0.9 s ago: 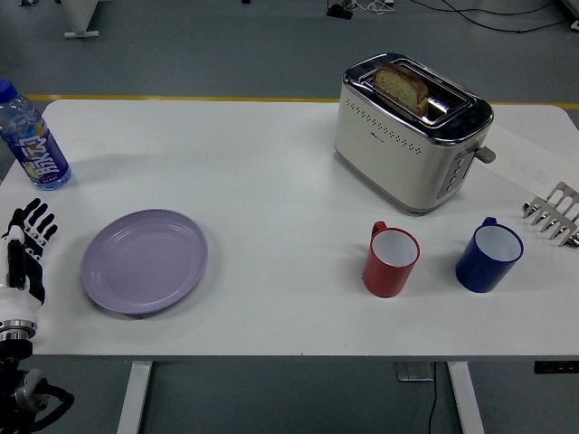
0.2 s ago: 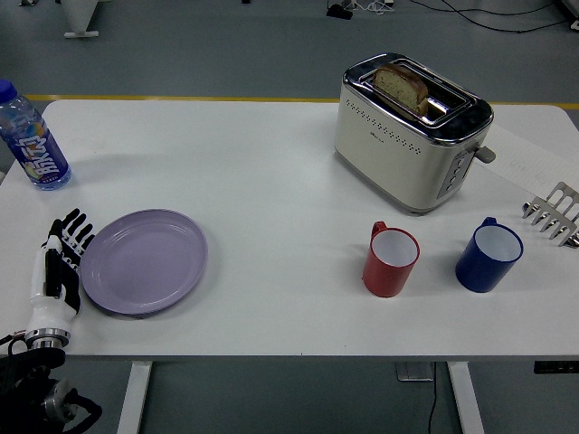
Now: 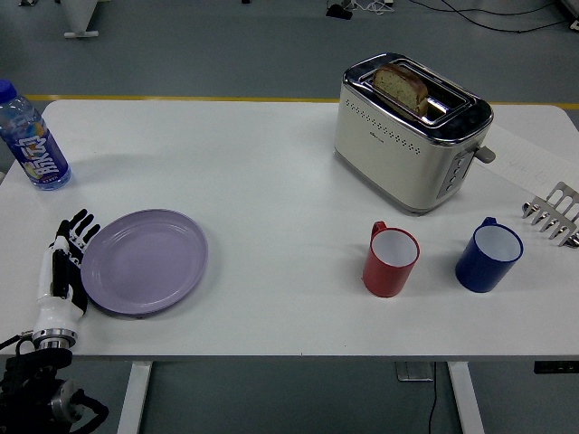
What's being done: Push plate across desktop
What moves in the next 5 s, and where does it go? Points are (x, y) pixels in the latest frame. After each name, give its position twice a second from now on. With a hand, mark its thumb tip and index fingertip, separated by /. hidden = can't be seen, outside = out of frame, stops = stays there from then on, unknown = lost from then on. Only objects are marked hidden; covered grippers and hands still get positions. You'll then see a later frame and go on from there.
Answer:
purple plate: (145, 261) (170, 262) (199, 264) (220, 265) (240, 267) (254, 269) (273, 271) (280, 271) stops
black and white robot hand: (64, 222)/(85, 211) (89, 222)/(108, 209) (116, 217)/(136, 204) (135, 216)/(156, 202) (153, 219)/(175, 205) (168, 222)/(191, 207) (187, 226)/(211, 212) (194, 228)/(218, 213) (192, 221)/(216, 206) (119, 179)/(147, 167) (68, 172)/(100, 171)

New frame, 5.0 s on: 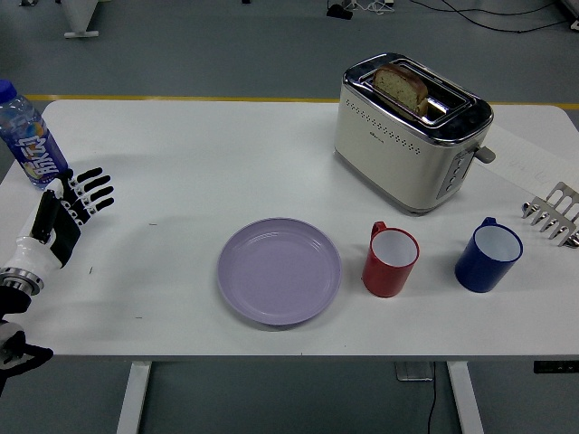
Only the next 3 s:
black and white robot hand: (68, 172)/(100, 171) (19, 170)/(51, 167) (0, 173)/(29, 169) (0, 178)/(28, 173) (0, 181)/(29, 176) stops

